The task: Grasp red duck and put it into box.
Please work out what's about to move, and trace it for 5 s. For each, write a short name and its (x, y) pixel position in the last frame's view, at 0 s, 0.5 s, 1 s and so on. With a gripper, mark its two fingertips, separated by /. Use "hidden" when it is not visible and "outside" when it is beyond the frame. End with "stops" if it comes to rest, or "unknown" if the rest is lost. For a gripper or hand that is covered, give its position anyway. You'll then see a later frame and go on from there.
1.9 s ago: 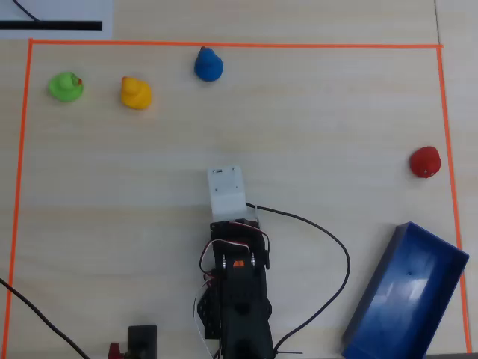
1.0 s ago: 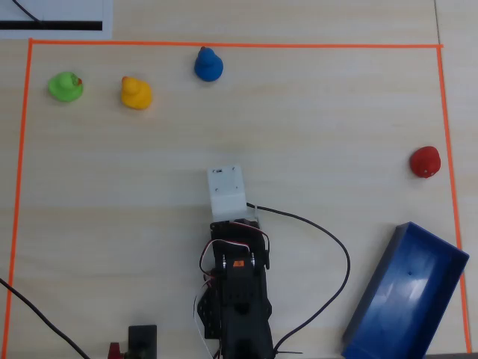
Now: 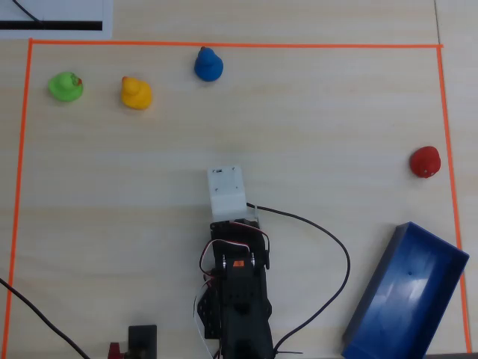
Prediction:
gripper: (234, 223)/(233, 223) (234, 223)/(233, 223) (234, 223)/(234, 223) (238, 205)/(238, 205) (260, 162)/(260, 162) (340, 103)/(339, 103) (399, 128)/(390, 118) (439, 156)/(429, 138) (447, 164)/(436, 145) (455, 161)/(443, 141) (453, 168)/(442, 148)

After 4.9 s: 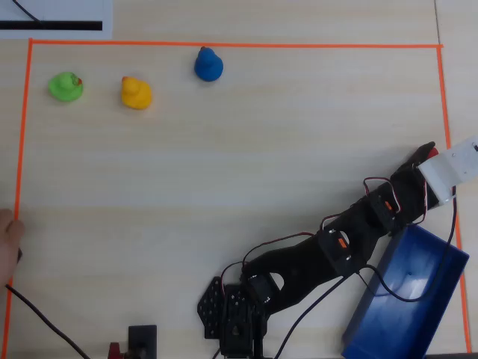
red rubber duck: (426, 162) (426, 162) (428, 166) (433, 159) (451, 166) (461, 216) (431, 283) hidden hidden hidden hidden
gripper: (453, 168)/(442, 148) (449, 169)/(438, 150) (446, 171)/(444, 166) (442, 168)/(440, 164) (462, 159)/(460, 154) outside (448, 295)/(448, 289) (416, 302)/(416, 296) (426, 304)/(426, 299) (428, 306)/(428, 293) (442, 298)/(443, 279)

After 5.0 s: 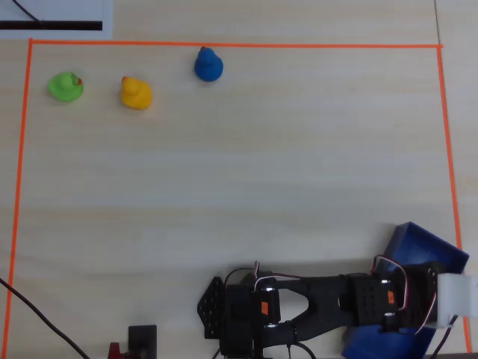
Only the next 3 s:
gripper: (442, 298)/(443, 279) (354, 165)/(354, 164) (238, 212)/(238, 212) (231, 226)/(231, 226) stops

